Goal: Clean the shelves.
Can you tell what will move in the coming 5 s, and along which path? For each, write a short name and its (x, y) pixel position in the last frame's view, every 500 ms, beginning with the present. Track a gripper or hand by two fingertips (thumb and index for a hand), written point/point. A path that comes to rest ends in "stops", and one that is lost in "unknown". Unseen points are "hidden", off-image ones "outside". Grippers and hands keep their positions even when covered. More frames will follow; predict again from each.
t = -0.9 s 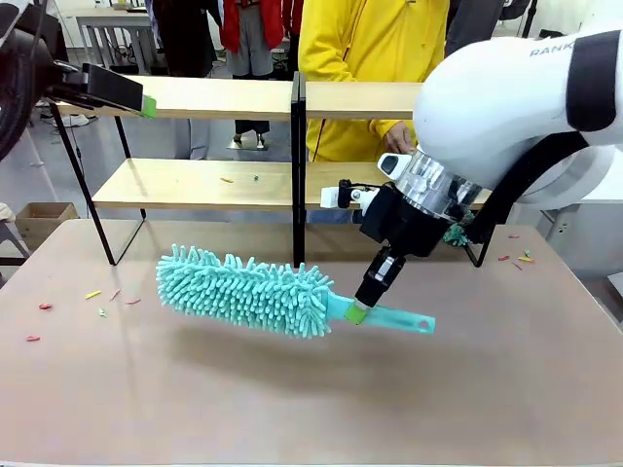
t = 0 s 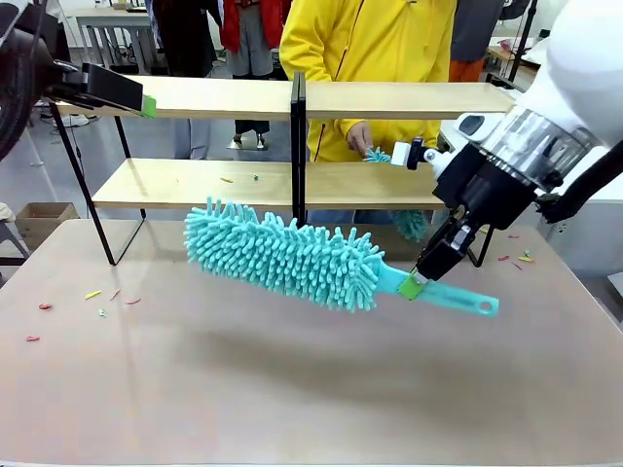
turquoise microfiber duster with handle: (315, 266) (325, 262) (339, 252) hidden hidden (619, 10) (619, 10) (598, 42) (562, 96) (517, 175) (459, 292)
teal microfiber duster: (396, 195) (419, 192) (419, 186) (383, 197) (347, 208) (312, 213) (291, 213) (274, 186) (254, 140) (245, 120) (255, 139)
hand on the left: (371, 149)/(365, 158) (390, 150)/(385, 159) (386, 146)/(380, 154) (341, 163)/(335, 171) (297, 180)/(290, 189) (269, 188)/(262, 197) (260, 188)/(252, 197) (254, 158)/(245, 164) (247, 107)/(237, 109) (244, 80)/(233, 81) (249, 87)/(237, 91)
hand on the right: outside outside outside outside (412, 208)/(410, 218) (405, 212)/(407, 222) (397, 216)/(403, 225) outside outside outside outside
robot's left gripper: (154, 109)/(98, 99) (154, 109)/(98, 99) (154, 109)/(98, 99) (154, 108)/(98, 99) (154, 108)/(98, 99) (154, 109)/(98, 99) (154, 109)/(98, 99) (154, 109)/(98, 99) (208, 161)/(165, 154) (160, 232)/(145, 241) (121, 222)/(140, 254)
robot's right gripper: (405, 290)/(404, 292) (410, 286)/(408, 288) (424, 279)/(423, 281) outside outside outside outside outside outside outside (587, 295)/(592, 300)

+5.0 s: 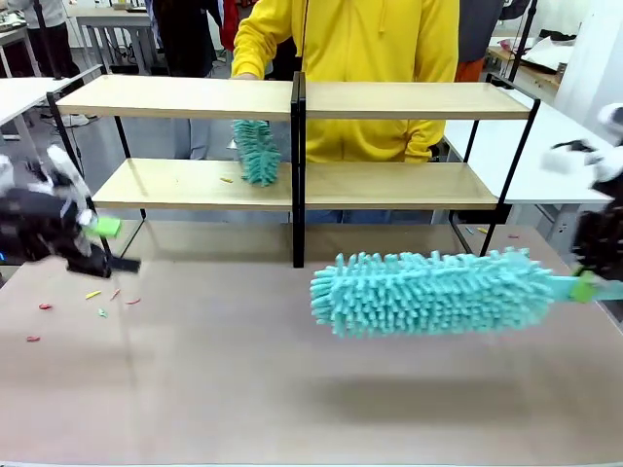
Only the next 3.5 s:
turquoise microfiber duster with handle: (459, 292) (421, 300) (422, 304) (428, 341) stops
teal microfiber duster: (255, 139) (190, 134) (159, 151) (170, 155) (229, 137) hidden hidden hidden
hand on the left: (249, 87)/(237, 91) (190, 77)/(176, 83) (152, 84)/(138, 86) (184, 96)/(171, 99) (222, 102)/(209, 105) (236, 141)/(224, 145) (250, 181)/(238, 185) (264, 220)/(253, 225)
robot's left gripper: (121, 222)/(140, 254) (145, 312)/(160, 339) (137, 295)/(154, 322) stops
robot's right gripper: (587, 295)/(592, 300) (514, 293)/(517, 297) (509, 290)/(518, 308) (548, 240)/(547, 250) (571, 274)/(594, 265) stops

